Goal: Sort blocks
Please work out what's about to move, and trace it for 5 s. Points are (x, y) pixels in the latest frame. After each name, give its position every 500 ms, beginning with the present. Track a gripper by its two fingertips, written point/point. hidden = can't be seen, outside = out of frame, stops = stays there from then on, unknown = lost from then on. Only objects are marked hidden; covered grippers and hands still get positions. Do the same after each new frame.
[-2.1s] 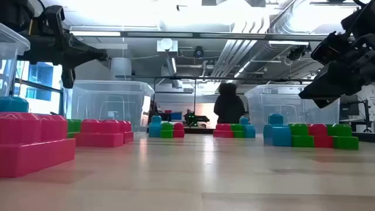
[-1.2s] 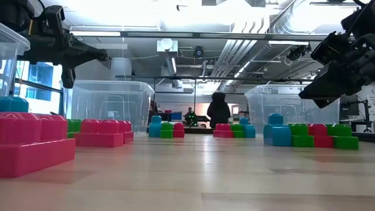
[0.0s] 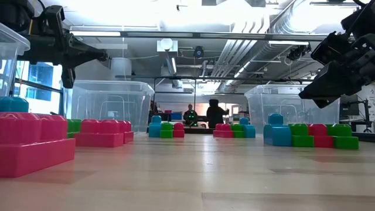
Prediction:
pink block: (118, 132) (118, 132) (118, 132) (118, 132) (118, 132) (118, 132) (118, 132) (121, 132) (125, 132) stops
robot's left gripper: (105, 55)/(105, 55) (105, 55)/(105, 55) (103, 47)/(103, 47) (125, 5)/(125, 5) outside (142, 3)/outside (89, 82)/(105, 74) (81, 116)/(101, 116) (75, 125)/(94, 128) (75, 130)/(97, 132) (77, 139)/(94, 141)
robot's right gripper: (300, 97)/(300, 97) (300, 97)/(300, 97) (300, 97)/(300, 97) (301, 98)/(301, 98) (281, 44)/(281, 44) (264, 17)/(263, 17) (239, 39)/(240, 41) (238, 47)/(245, 58) (239, 48)/(246, 59) stops

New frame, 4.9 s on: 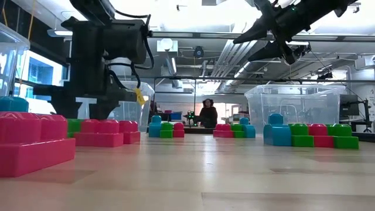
green block: (83, 131) (91, 97) hidden hidden hidden hidden hidden hidden hidden hidden hidden
robot's left gripper: (74, 139)/(94, 141) (101, 108)/(108, 106) outside outside outside (156, 71)/(171, 61) (168, 120)/(185, 117) (166, 114)/(183, 113) (159, 120)/(177, 118) (159, 130)/(177, 129) (161, 128)/(178, 126)
robot's right gripper: (240, 50)/(247, 61) (242, 53)/(249, 63) (243, 55)/(251, 65) (243, 55)/(251, 65) (235, 33)/(239, 47) (230, 14)/(233, 31) (230, 17)/(234, 33) (231, 20)/(235, 35) (232, 25)/(236, 39) (233, 26)/(237, 40) (233, 28)/(238, 42)

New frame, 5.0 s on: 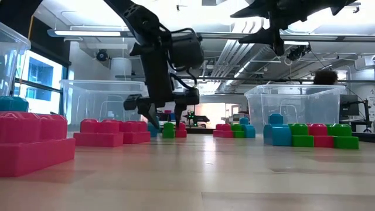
long green block: (169, 131) (167, 131) (175, 122) (154, 35) hidden hidden hidden hidden hidden hidden hidden
pink block: (181, 131) (182, 131) (195, 131) stops
robot's left gripper: (160, 128)/(177, 126) (160, 134)/(176, 134) (170, 128)/(177, 127) (146, 37)/(149, 32) outside outside outside (124, 27)/(125, 8) (185, 72)/(190, 57) (200, 70)/(208, 54) (203, 67)/(210, 49)
robot's right gripper: (233, 28)/(238, 42) (234, 30)/(238, 44) (234, 30)/(239, 44) (233, 28)/(237, 42) (233, 29)/(237, 42) (233, 33)/(238, 45) (232, 32)/(237, 45) (236, 8)/(237, 28) (322, 81)/(333, 92) (338, 114)/(339, 115) (331, 132)/(332, 132)

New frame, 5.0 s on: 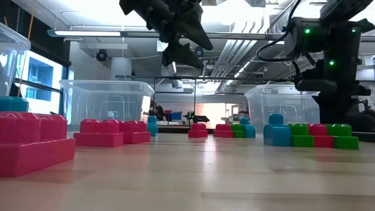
green block: (341, 137) (362, 139) (367, 139) (367, 139) (364, 134) (313, 93) (200, 12) (103, 5) hidden hidden hidden
robot's left gripper: (203, 67)/(210, 49) (203, 65)/(211, 48) (203, 66)/(210, 49) (203, 66)/(209, 50) (207, 59)/(212, 41) outside outside outside outside outside outside
robot's right gripper: (331, 132)/(332, 132) (345, 134)/(345, 134) (352, 82)/(352, 82) outside (369, 157)/outside (305, 73)/(306, 74) (189, 23)/(189, 24) (87, 1)/(87, 1) outside outside outside

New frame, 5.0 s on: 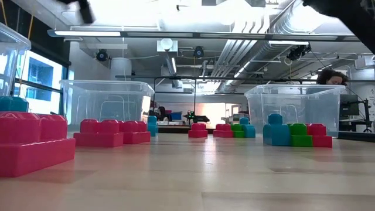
green block: hidden hidden hidden hidden hidden hidden hidden hidden (230, 4) (161, 1) hidden
robot's right gripper: outside (195, 71)/(185, 85) outside outside outside outside outside outside (249, 32)/(250, 33) outside outside

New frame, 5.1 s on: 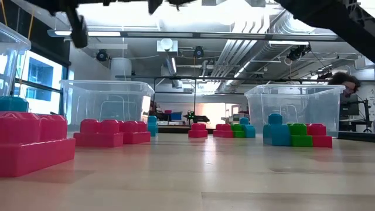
pink block: (28, 145) (28, 145) (28, 145) (28, 145) (28, 145) (28, 145) (28, 145) (71, 145) (81, 145) stops
robot's left gripper: outside outside outside outside (132, 34)/(127, 17) outside outside (58, 112)/(58, 112) (104, 94)/(104, 94) (61, 79)/(67, 74) (72, 106)/(103, 96)
robot's right gripper: outside outside (121, 18)/(127, 33) (303, 75)/(300, 87) (328, 48)/(333, 71) (314, 53)/(320, 73) (311, 53)/(316, 72) (308, 53)/(314, 72) (308, 53)/(313, 72) (306, 54)/(311, 72) (304, 55)/(310, 72)

